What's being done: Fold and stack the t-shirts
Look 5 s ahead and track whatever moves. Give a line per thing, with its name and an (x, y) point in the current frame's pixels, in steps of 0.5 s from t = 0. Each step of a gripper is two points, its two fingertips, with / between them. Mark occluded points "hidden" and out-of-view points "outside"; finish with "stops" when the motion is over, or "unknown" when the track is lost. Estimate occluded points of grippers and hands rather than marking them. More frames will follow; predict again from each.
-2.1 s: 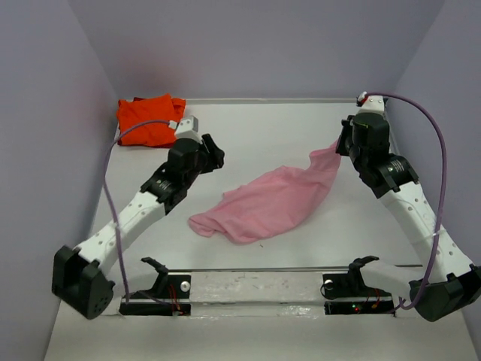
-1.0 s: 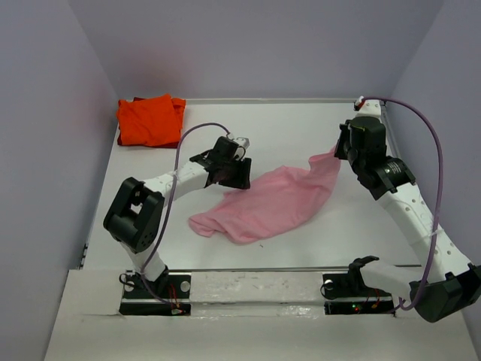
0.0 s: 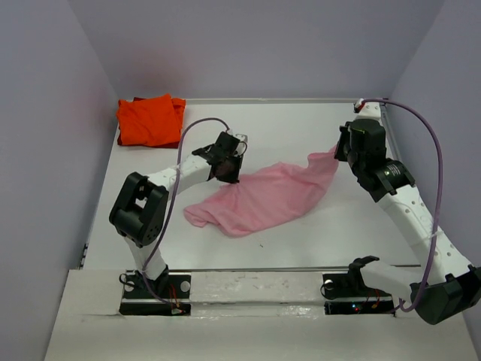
pink t-shirt: (268, 194) (257, 128) (261, 159) (266, 190) (267, 202) (267, 202) (267, 202) (267, 202) (267, 202) (266, 202) (263, 189)
robot's left gripper: (236, 180)/(236, 180) (223, 83)/(223, 83) (218, 189)/(219, 189) (215, 164)/(223, 163) (224, 201)/(229, 201) (214, 217)/(228, 215) (217, 220)/(232, 219) (220, 215)/(235, 214) (217, 218)/(231, 218) (224, 219)/(224, 219) (219, 181)/(219, 181)

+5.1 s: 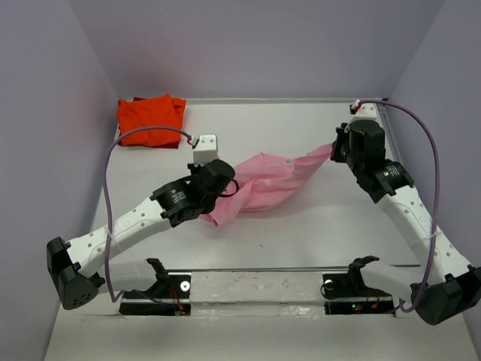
pink t-shirt: (262, 184) (251, 191) (247, 196) stops
robot's left gripper: (212, 173)/(212, 173) (187, 179)/(193, 178) (206, 184)/(223, 183) (238, 235)/(253, 239) (247, 260)/(262, 267) (245, 254)/(260, 261) (241, 250)/(255, 257) (244, 249)/(247, 251) (242, 246)/(242, 246) (218, 205)/(218, 205) (212, 213)/(212, 213)

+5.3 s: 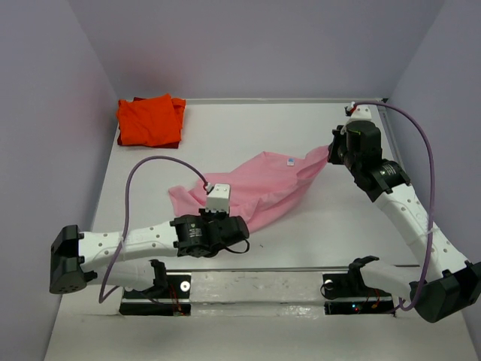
pink t-shirt: (244, 196) (244, 196) (244, 196) (244, 196) (244, 196) (244, 196) (244, 196) (246, 182) (250, 170) (256, 159) (230, 169)
robot's left gripper: (220, 222)/(220, 222) (229, 227)/(229, 227) (226, 219)/(241, 222) (228, 218)/(242, 221) (227, 218)/(238, 220) (229, 221)/(237, 222) (233, 225)/(233, 225) (221, 188)/(221, 188) (169, 151)/(169, 151) (137, 114)/(137, 114) (141, 108)/(141, 108)
robot's right gripper: (331, 146)/(331, 146) (331, 146)/(331, 146) (331, 146)/(331, 146) (331, 146)/(331, 146) (331, 145)/(331, 145) (332, 145)/(332, 145) (332, 145)/(332, 145) (334, 142)/(334, 142) (365, 98)/(365, 98) (406, 71)/(406, 71) (325, 90)/(325, 90)

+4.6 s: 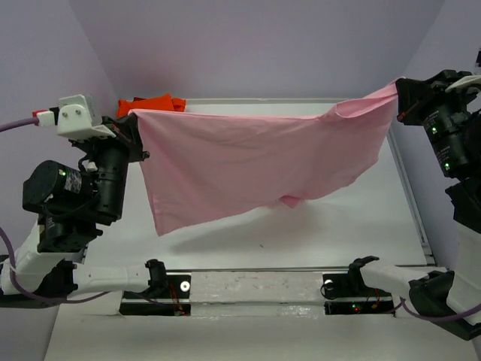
pink t-shirt: (257, 156) (225, 170) (257, 130) (272, 154) (268, 174) (250, 189) (249, 178) (249, 179) (249, 187) (249, 192) (249, 194)
robot's left gripper: (139, 113)/(139, 113) (145, 97)/(145, 97) (182, 88)/(182, 88) (147, 143)/(147, 143) (159, 77)/(159, 77) (183, 118)/(183, 118) (184, 109)/(184, 109) (182, 121)/(182, 121) (179, 132)/(179, 132) (179, 145)/(179, 145) (185, 162)/(185, 162)
robot's right gripper: (396, 75)/(396, 75) (315, 96)/(315, 96) (329, 70)/(329, 70) (387, 122)/(387, 122) (390, 34)/(390, 34) (310, 113)/(310, 113) (309, 105)/(309, 105) (316, 122)/(316, 122) (323, 139)/(323, 139) (324, 156)/(324, 156) (318, 178)/(321, 179)

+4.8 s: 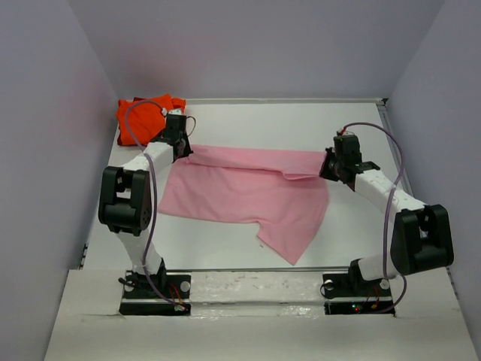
pink t-shirt: (249, 194) (249, 194) (249, 194) (249, 194) (249, 194) (249, 194) (258, 188) (269, 179) (273, 176) stops
robot's left gripper: (183, 152)/(183, 152) (177, 166)/(185, 164) (181, 132)/(189, 129) (200, 155)/(207, 153) (200, 160)/(206, 158) (198, 160)/(204, 158) (198, 156)/(204, 155) (198, 153)/(204, 152) (188, 149)/(195, 147) (200, 144)/(209, 142) (200, 184)/(208, 181)
robot's right gripper: (322, 172)/(322, 172) (309, 178)/(327, 182) (300, 164)/(317, 168) (293, 165)/(310, 169) (296, 149)/(314, 153) (296, 160)/(313, 164) (303, 150)/(320, 156) (307, 133)/(323, 139) (311, 131)/(328, 136) (303, 157)/(321, 160) (309, 200)/(326, 208)

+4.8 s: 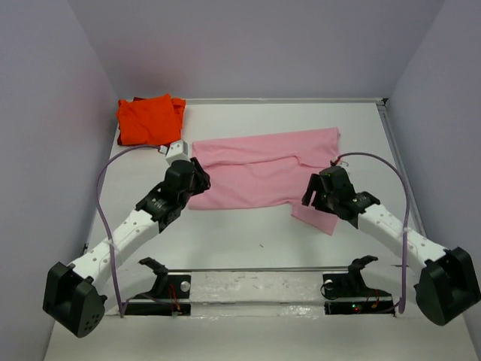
robot's left gripper: (200, 178)/(208, 175) (200, 189)/(208, 186) (201, 185)/(209, 182) (202, 184)/(210, 181) (203, 186)/(210, 183) (203, 184)/(211, 181) (204, 184)/(211, 182) (204, 183)/(211, 180) (204, 183)/(211, 180) (203, 182)/(211, 179) (188, 120)/(202, 117)
robot's right gripper: (303, 199)/(321, 204) (312, 214)/(330, 224) (319, 222)/(334, 233) (320, 227)/(332, 236) (321, 230)/(332, 236) (321, 226)/(334, 233) (322, 229)/(335, 236) (328, 231)/(328, 231) (325, 228)/(326, 229) (303, 198)/(319, 202) (264, 161)/(284, 160)

